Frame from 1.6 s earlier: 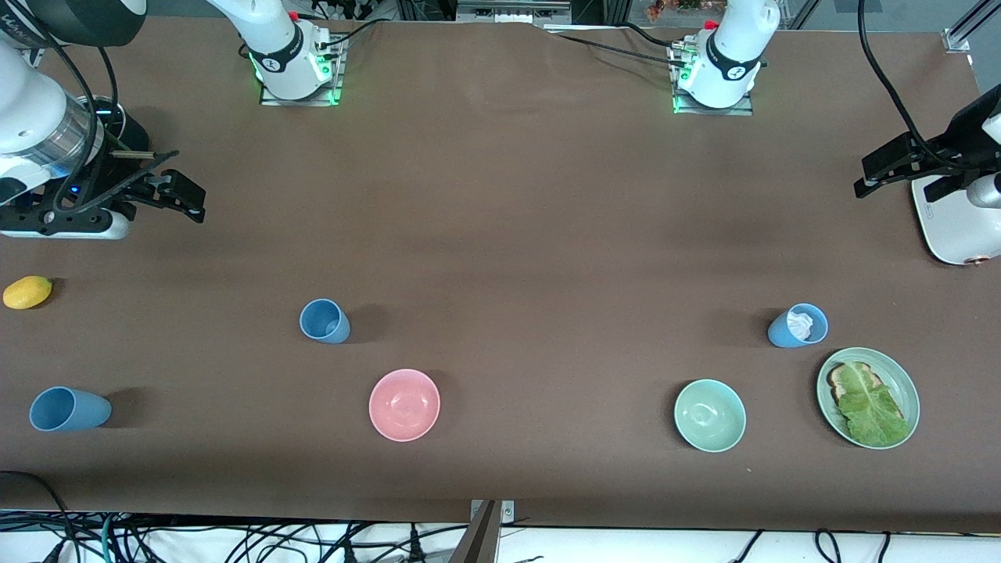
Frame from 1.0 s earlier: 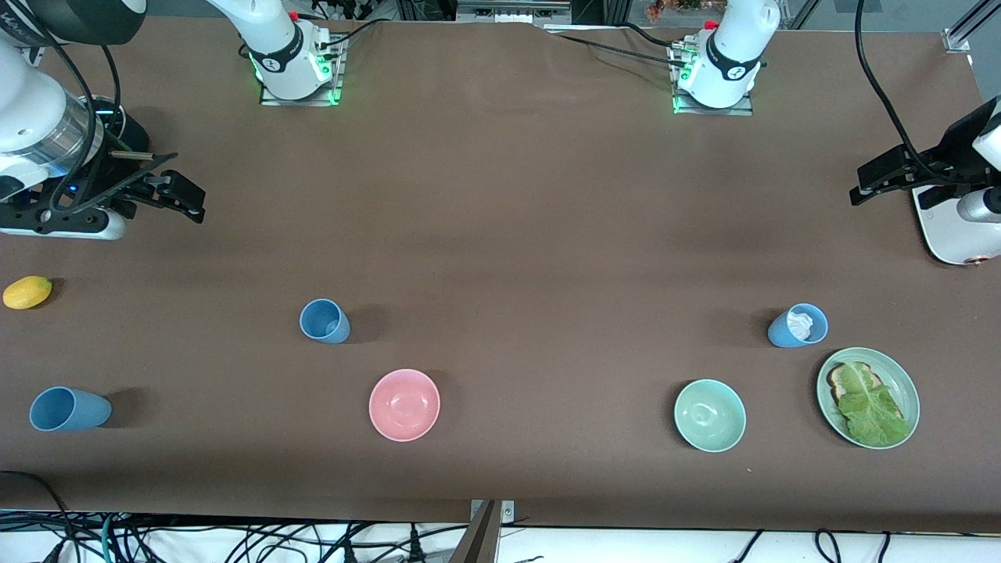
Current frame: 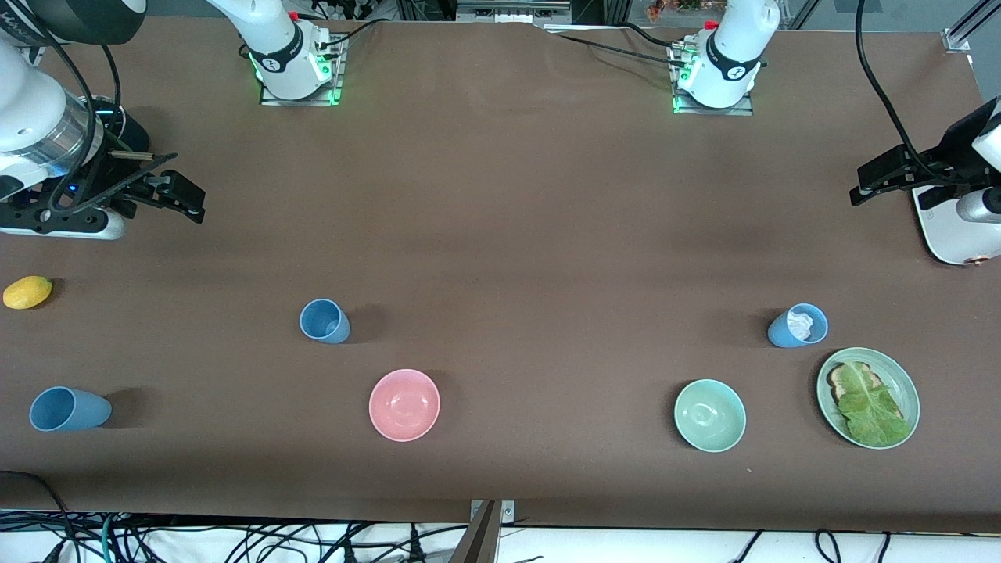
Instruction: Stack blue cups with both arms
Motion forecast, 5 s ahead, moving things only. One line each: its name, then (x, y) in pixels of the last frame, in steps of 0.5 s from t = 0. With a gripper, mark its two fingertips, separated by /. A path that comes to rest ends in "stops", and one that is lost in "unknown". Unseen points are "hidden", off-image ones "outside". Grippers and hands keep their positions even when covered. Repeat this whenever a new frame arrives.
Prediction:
robot's left gripper: (854, 198)/(918, 202) (854, 198)/(918, 202) (854, 198)/(918, 202) (850, 197)/(914, 202) (846, 200)/(909, 205) (844, 200)/(907, 205) (845, 200)/(908, 206) (845, 200)/(909, 205) (845, 200)/(909, 205) (845, 200)/(908, 206) (842, 215)/(903, 219)

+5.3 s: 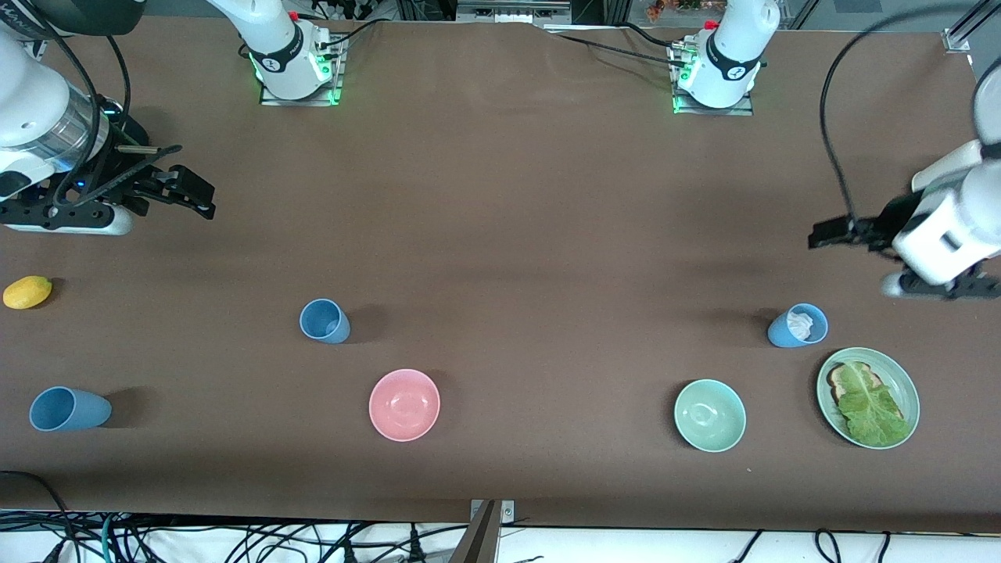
robot's left gripper: (814, 240)/(870, 243) (811, 278)/(864, 279) (828, 296)/(881, 303) (840, 304)/(890, 315) (840, 321)/(887, 334) (828, 333)/(873, 345) (820, 335)/(863, 348) (810, 332)/(853, 345) (814, 314)/(859, 327) (808, 311)/(852, 325) (807, 312)/(850, 325)

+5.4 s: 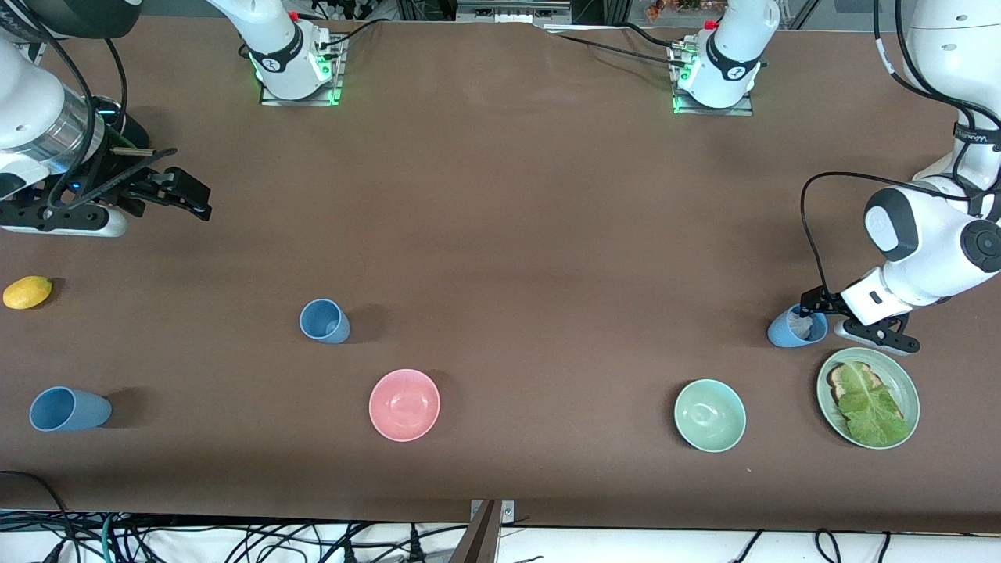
blue cup with crumpled paper: (798, 325) (798, 321) (798, 322) (805, 317) (780, 301) (721, 280) (650, 256) (585, 241) (553, 255) (536, 273) (525, 281)
robot's left gripper: (805, 314)/(848, 328) (811, 322)/(831, 328) (821, 327)/(823, 327) (828, 326)/(830, 327) (818, 310)/(821, 311) (748, 284)/(751, 285) (668, 256)/(671, 256) (598, 235)/(601, 234) (565, 248)/(567, 247) (553, 269)/(555, 268) (542, 277)/(544, 276)

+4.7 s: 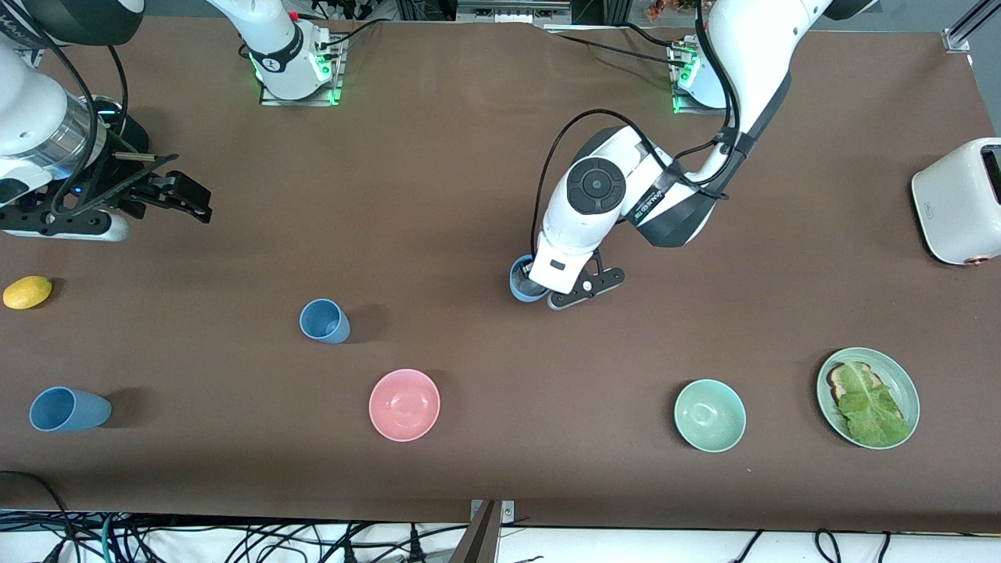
blue cup with crumpled paper: (530, 278) (521, 283) (515, 286) stops
empty blue cup: (324, 321) (324, 321) (324, 321) (324, 321) (324, 321) (324, 321) (324, 321) (324, 321) (324, 320) (325, 315) (332, 301)
robot's left gripper: (546, 273)/(549, 272) (536, 276)/(538, 275) (529, 280)/(531, 279) (524, 281)/(526, 280) (517, 291)/(537, 281) (511, 295)/(541, 282) (516, 283)/(551, 269) (534, 264)/(584, 247) (551, 247)/(606, 229) (584, 235)/(643, 215) (605, 205)/(664, 182)
robot's right gripper: (146, 213)/(206, 217) (156, 224)/(215, 228) (172, 247)/(229, 240) (207, 282)/(260, 274) (252, 298)/(300, 289) (270, 306)/(299, 300) (278, 315)/(303, 311) (284, 319)/(307, 315) (292, 319)/(308, 317) (300, 318)/(301, 318) (296, 315)/(297, 315)

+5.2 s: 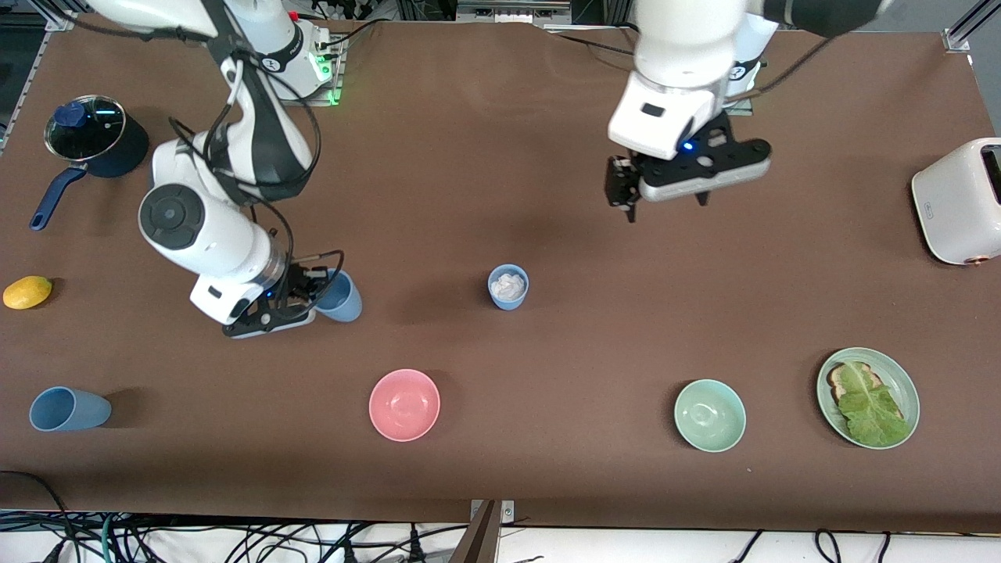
empty blue cup: (335, 294) (401, 262) (456, 272) (484, 271) (501, 271) (504, 273) stops
robot's left gripper: (631, 216)/(695, 201) (718, 234)/(787, 233) (787, 245)/(856, 254) (830, 252)/(898, 258) (895, 242)/(957, 242) (868, 225)/(929, 226) (853, 197)/(919, 201) (859, 182)/(925, 184) stops
robot's right gripper: (308, 296)/(310, 295) (375, 256)/(376, 256) (432, 260)/(434, 260) (466, 250)/(468, 250) (480, 254)/(482, 254) (484, 258)/(486, 259) (485, 259)/(486, 260) (481, 260)/(488, 262) (443, 266)/(486, 276) (307, 262)/(362, 268) (178, 230)/(235, 231)

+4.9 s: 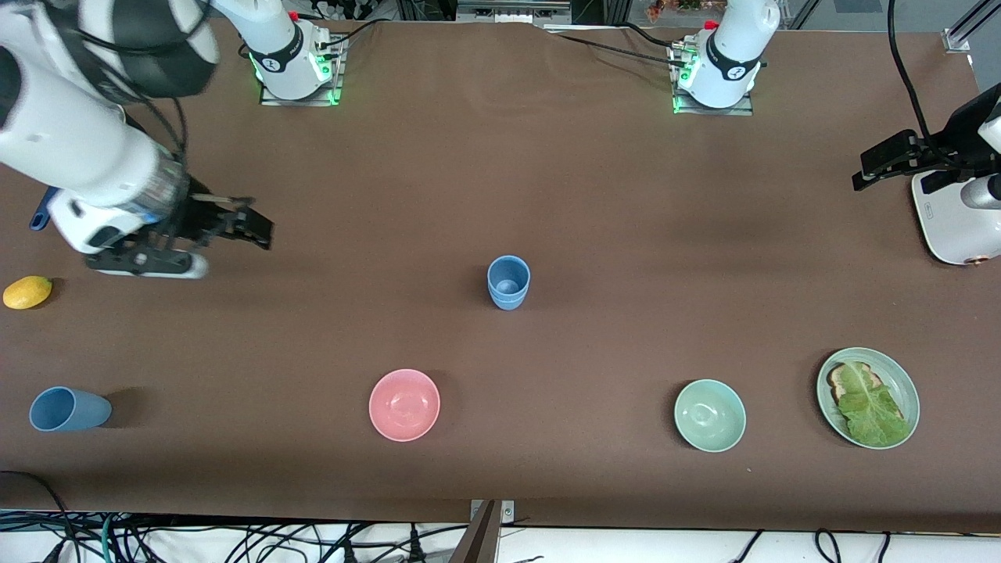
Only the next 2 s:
robot's right gripper: (209, 240)/(265, 242) (137, 198)/(195, 198) (128, 183)/(188, 182) stops

